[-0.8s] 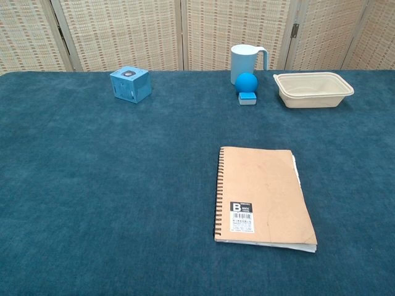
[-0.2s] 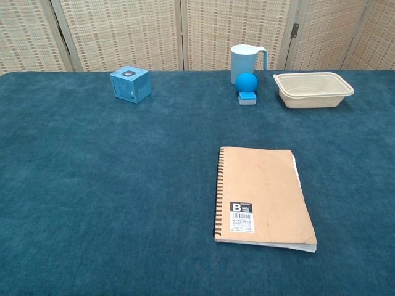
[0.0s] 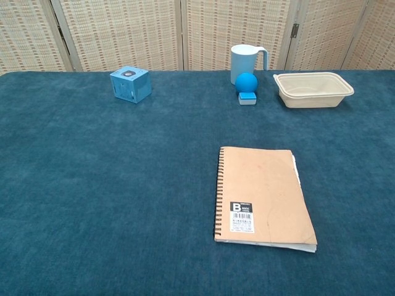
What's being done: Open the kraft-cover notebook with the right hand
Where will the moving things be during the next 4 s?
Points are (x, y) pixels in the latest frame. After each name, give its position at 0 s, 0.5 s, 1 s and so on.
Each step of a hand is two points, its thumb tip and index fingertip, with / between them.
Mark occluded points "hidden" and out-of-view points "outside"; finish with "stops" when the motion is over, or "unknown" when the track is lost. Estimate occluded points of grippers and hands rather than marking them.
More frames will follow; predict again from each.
kraft-cover spiral notebook: (263, 197) (263, 197) (263, 197) (263, 197) (263, 197) (257, 195) (247, 191) (229, 189) (214, 191)
right robot hand: outside (374, 228)/(329, 159) (343, 230)/(302, 163) (321, 227)/(284, 163) (309, 224)/(272, 163) (291, 210)/(246, 141) (247, 185)/(200, 112) (188, 172)/(152, 107) (173, 185)/(138, 126)

